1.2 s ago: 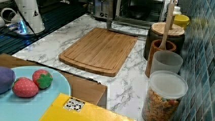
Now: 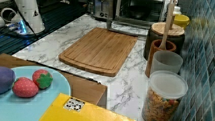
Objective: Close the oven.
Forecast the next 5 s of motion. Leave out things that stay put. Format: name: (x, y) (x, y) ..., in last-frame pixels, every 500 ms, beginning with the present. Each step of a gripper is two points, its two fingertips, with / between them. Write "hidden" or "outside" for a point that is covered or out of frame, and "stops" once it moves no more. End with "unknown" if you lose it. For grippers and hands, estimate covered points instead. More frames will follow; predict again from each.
glass toaster oven door: (133, 25) (133, 25) (133, 25) (133, 25) (133, 25) (133, 25) (133, 24) (134, 22) (135, 19) (137, 15) (139, 10)
robot gripper: outside outside (113, 13)/(119, 14) (112, 28)/(117, 29) (113, 32)/(117, 32) (115, 32)/(118, 32) (117, 30)/(119, 31) (118, 26)/(120, 26) (119, 21)/(121, 22) outside outside

